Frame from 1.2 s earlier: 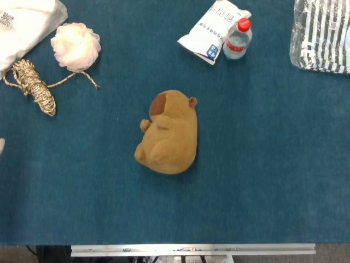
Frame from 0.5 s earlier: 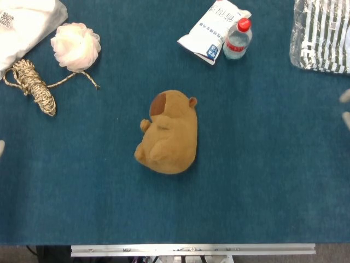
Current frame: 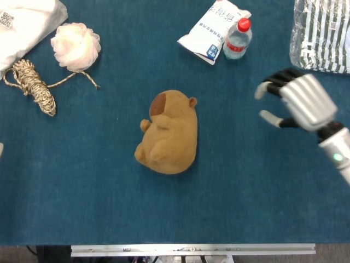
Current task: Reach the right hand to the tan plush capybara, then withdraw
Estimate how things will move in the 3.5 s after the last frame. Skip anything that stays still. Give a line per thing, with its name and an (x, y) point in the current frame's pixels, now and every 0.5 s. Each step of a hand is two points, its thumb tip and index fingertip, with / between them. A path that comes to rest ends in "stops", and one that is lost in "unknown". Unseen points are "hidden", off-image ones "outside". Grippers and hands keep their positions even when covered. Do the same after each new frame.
right robot hand: (261, 113)/(257, 98) (218, 110)/(213, 98) (195, 105)/(191, 95) (192, 105)/(191, 101) (195, 102)/(182, 85) (194, 105)/(187, 96) (208, 106)/(189, 76) (249, 98)/(232, 53)

